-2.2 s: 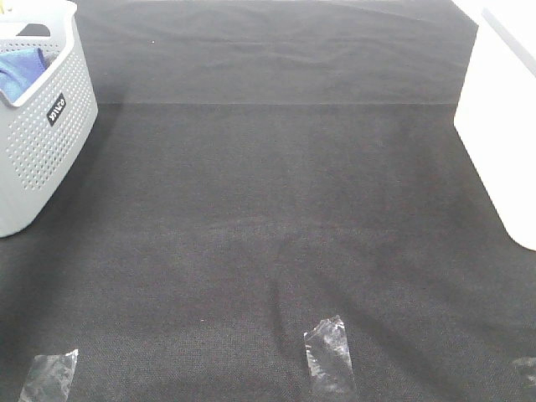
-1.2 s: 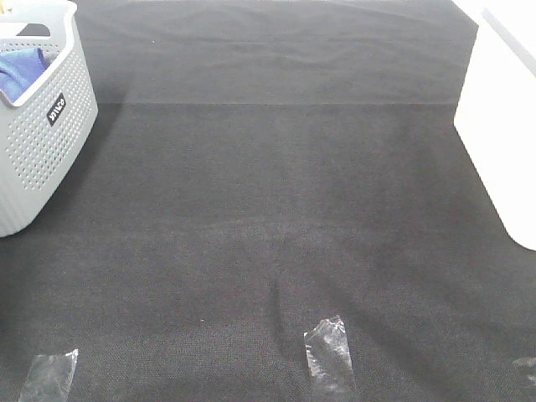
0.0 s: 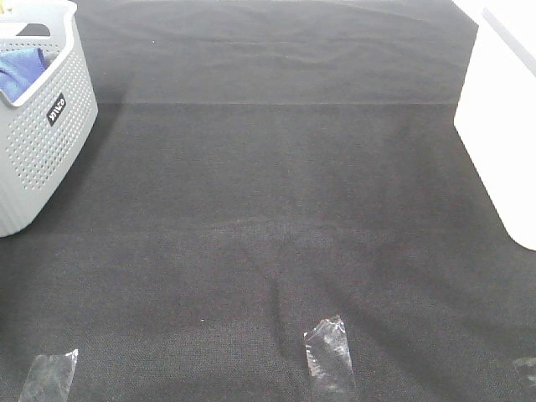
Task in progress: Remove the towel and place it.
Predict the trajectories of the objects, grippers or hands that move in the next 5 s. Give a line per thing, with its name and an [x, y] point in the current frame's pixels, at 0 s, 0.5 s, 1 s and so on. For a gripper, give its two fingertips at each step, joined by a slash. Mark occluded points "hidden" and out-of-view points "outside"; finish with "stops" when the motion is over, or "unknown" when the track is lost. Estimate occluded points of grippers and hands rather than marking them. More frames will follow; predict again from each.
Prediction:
blue towel: [19, 72] [19, 72] [19, 72] [19, 71] [21, 52] [83, 41] [132, 55] [161, 61] [165, 68] [176, 75] [173, 71]
right gripper: outside outside outside outside outside outside [435, 160]/[471, 129] [334, 70]/[345, 46] [296, 61]/[290, 40] [263, 122]/[281, 76] [263, 153]/[283, 97]

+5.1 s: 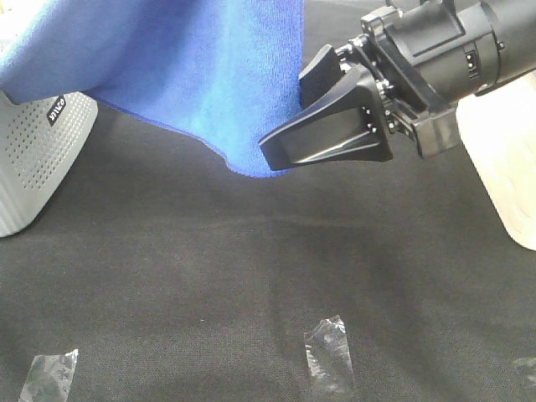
blue towel: [172, 70] [176, 70] [183, 71] [228, 75] [274, 79] [298, 78] [276, 68] [260, 62] [250, 61] [253, 66] [252, 71]
right gripper: [265, 156]/[283, 99] [261, 132]/[270, 117] [265, 122]/[267, 116] outside outside outside outside outside outside outside outside

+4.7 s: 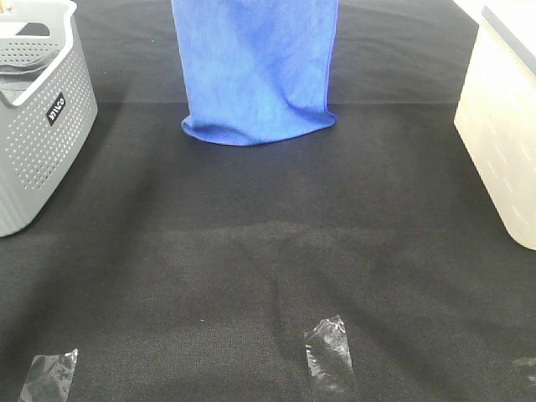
blue towel: [256, 69] [251, 73] [245, 77] [232, 83] [215, 85] [236, 86] [246, 153] [250, 206] [255, 247] [260, 285] [260, 285]

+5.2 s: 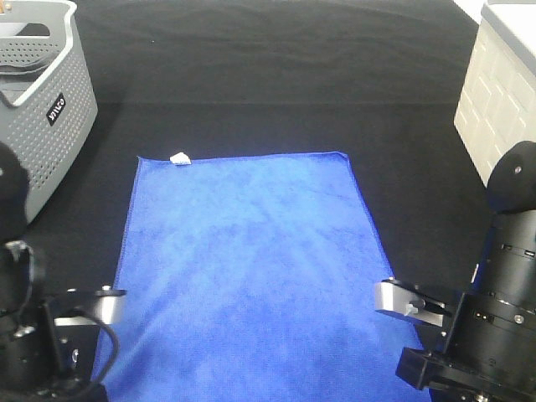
left gripper: outside outside outside outside outside [149, 206]/[85, 201] [162, 173]/[106, 174] [160, 172]/[109, 177] [160, 167]/[112, 174] [163, 165]/[115, 172] [174, 166]/[125, 171]
right gripper: outside outside outside outside [387, 268]/[444, 273] [379, 141]/[425, 150] [367, 125]/[412, 127] [366, 141]/[411, 140] [352, 149]/[394, 150] [346, 159]/[385, 161] [339, 163]/[378, 164]

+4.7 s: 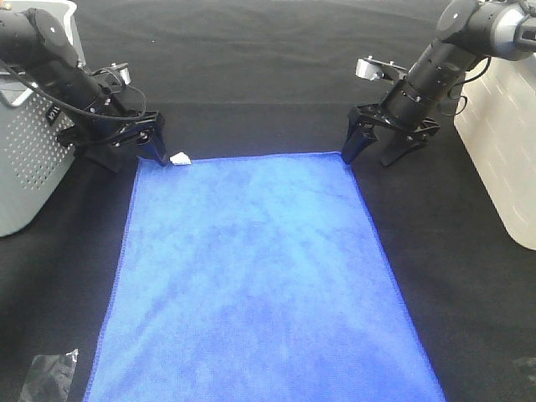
blue towel: [260, 285] [260, 285] [260, 285] [260, 285] [260, 286] [260, 280] [261, 266] [262, 253] [259, 238] [257, 243] [257, 254]
left gripper: [163, 164]/[116, 172] [179, 168]/[129, 171] [192, 170]/[140, 170] [188, 172]/[153, 171] [180, 175]/[167, 174] [179, 160]/[173, 158] [182, 121]/[177, 121] [186, 83]/[180, 83] [186, 61]/[180, 61] [188, 79]/[182, 79] [191, 106]/[185, 106]
right gripper: [346, 162]/[384, 165] [336, 163]/[374, 164] [320, 164]/[360, 161] [313, 165]/[342, 159] [326, 165]/[336, 162] [327, 149]/[333, 146] [325, 111]/[331, 110] [323, 74]/[329, 73] [321, 50]/[327, 50] [318, 63]/[324, 63] [315, 85]/[321, 85]

